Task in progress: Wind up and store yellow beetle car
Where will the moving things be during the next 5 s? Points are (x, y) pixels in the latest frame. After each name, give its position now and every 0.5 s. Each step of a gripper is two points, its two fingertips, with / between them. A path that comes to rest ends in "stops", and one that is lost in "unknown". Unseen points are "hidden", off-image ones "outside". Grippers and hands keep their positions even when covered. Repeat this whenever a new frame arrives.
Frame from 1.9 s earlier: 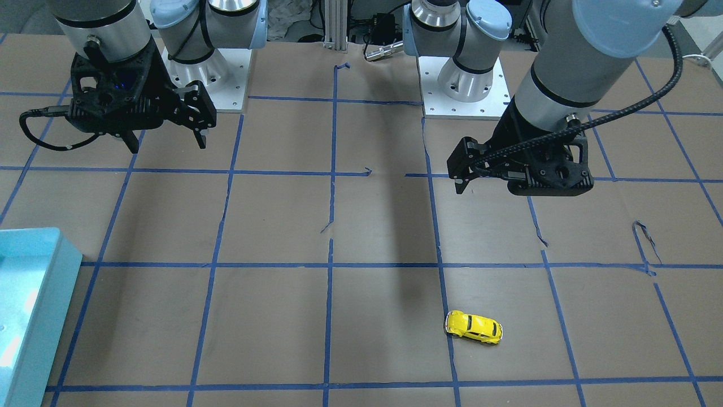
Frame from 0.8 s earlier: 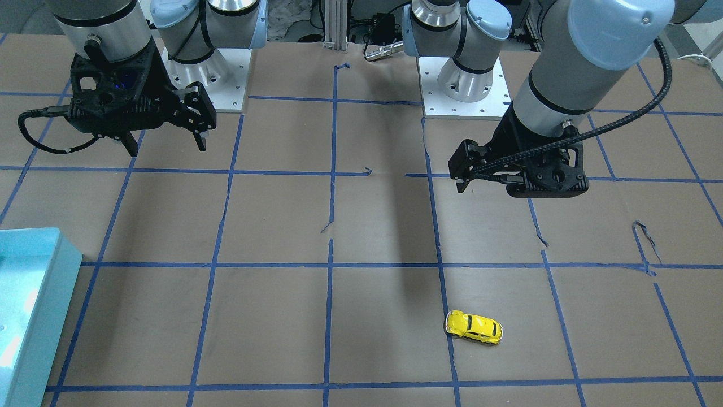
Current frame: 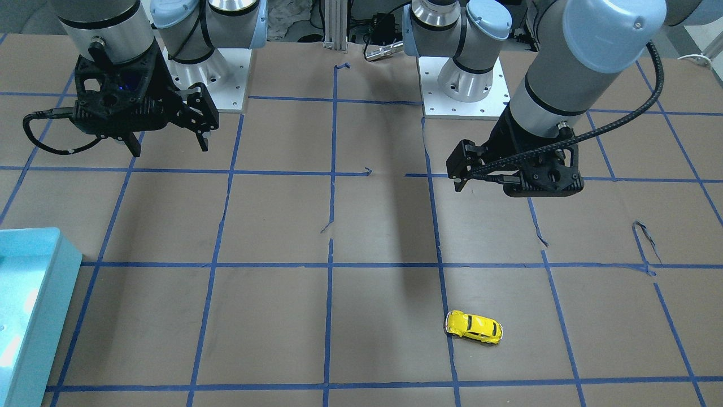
robot's left gripper: (511, 188)/(460, 188) (509, 188)/(458, 188) (509, 188)/(458, 187) (510, 188)/(460, 187) (513, 186)/(462, 186) (517, 221)/(468, 225) (509, 270)/(481, 301) (499, 302)/(490, 343) (485, 307)/(480, 348) (475, 306)/(470, 346) (468, 319)/(466, 340)

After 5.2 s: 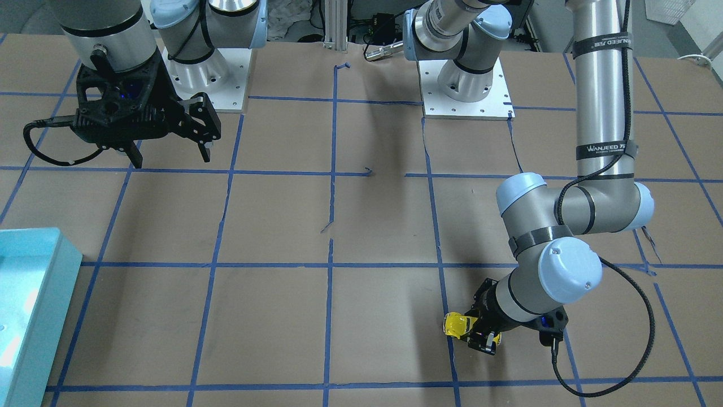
yellow beetle toy car: (471, 329) (447, 330) (449, 331) (454, 331) (476, 331) (505, 331) (517, 330) (524, 328) (358, 326) (230, 322) (165, 314)
robot's left gripper: (467, 321)/(465, 341) (442, 323)/(443, 344) (435, 324)/(437, 345) (446, 324)/(448, 345) (467, 326)/(468, 346) (495, 326)/(497, 347) (530, 323)/(534, 343) (546, 317)/(553, 347) (558, 304)/(564, 348) (586, 273)/(556, 305) (569, 230)/(518, 249)
robot's right gripper: (206, 159)/(144, 164) (205, 163)/(144, 168) (205, 164)/(144, 169) (206, 164)/(145, 170) (207, 166)/(145, 172) (208, 166)/(147, 172) (210, 167)/(149, 173) (210, 167)/(149, 173) (210, 170)/(149, 176) (211, 177)/(150, 184) (213, 178)/(152, 185)

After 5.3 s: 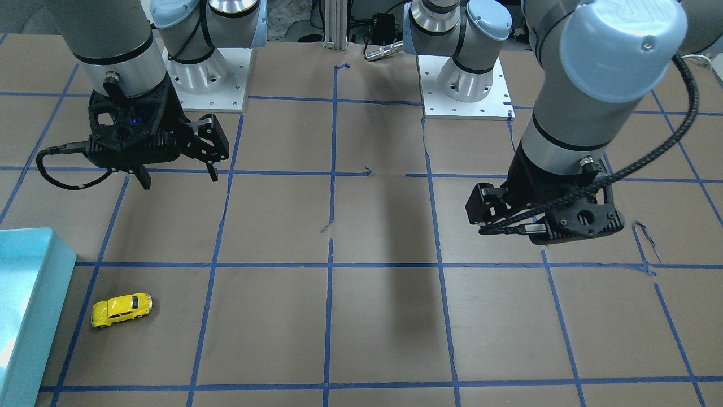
robot's left gripper: (547, 220)/(489, 228) (531, 216)/(473, 215) (531, 204)/(476, 199) (529, 197)/(475, 192) (534, 198)/(480, 193) (535, 207)/(481, 202) (536, 210)/(482, 206) stops
robot's right gripper: (213, 178)/(153, 185) (214, 178)/(153, 185) (212, 180)/(152, 188) (173, 214)/(126, 250) (129, 254)/(106, 301) (133, 281)/(125, 326) (126, 283)/(121, 327) (127, 294)/(125, 316) (93, 282)/(88, 305) outside outside

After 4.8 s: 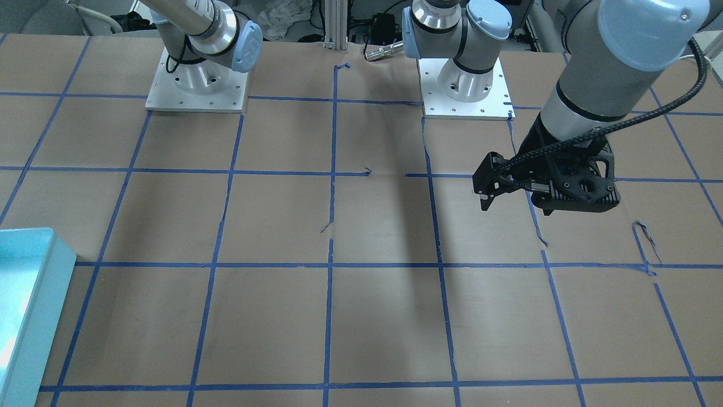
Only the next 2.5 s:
robot's right gripper: outside outside outside outside (105, 243)/(71, 294) (194, 221)/(144, 260)

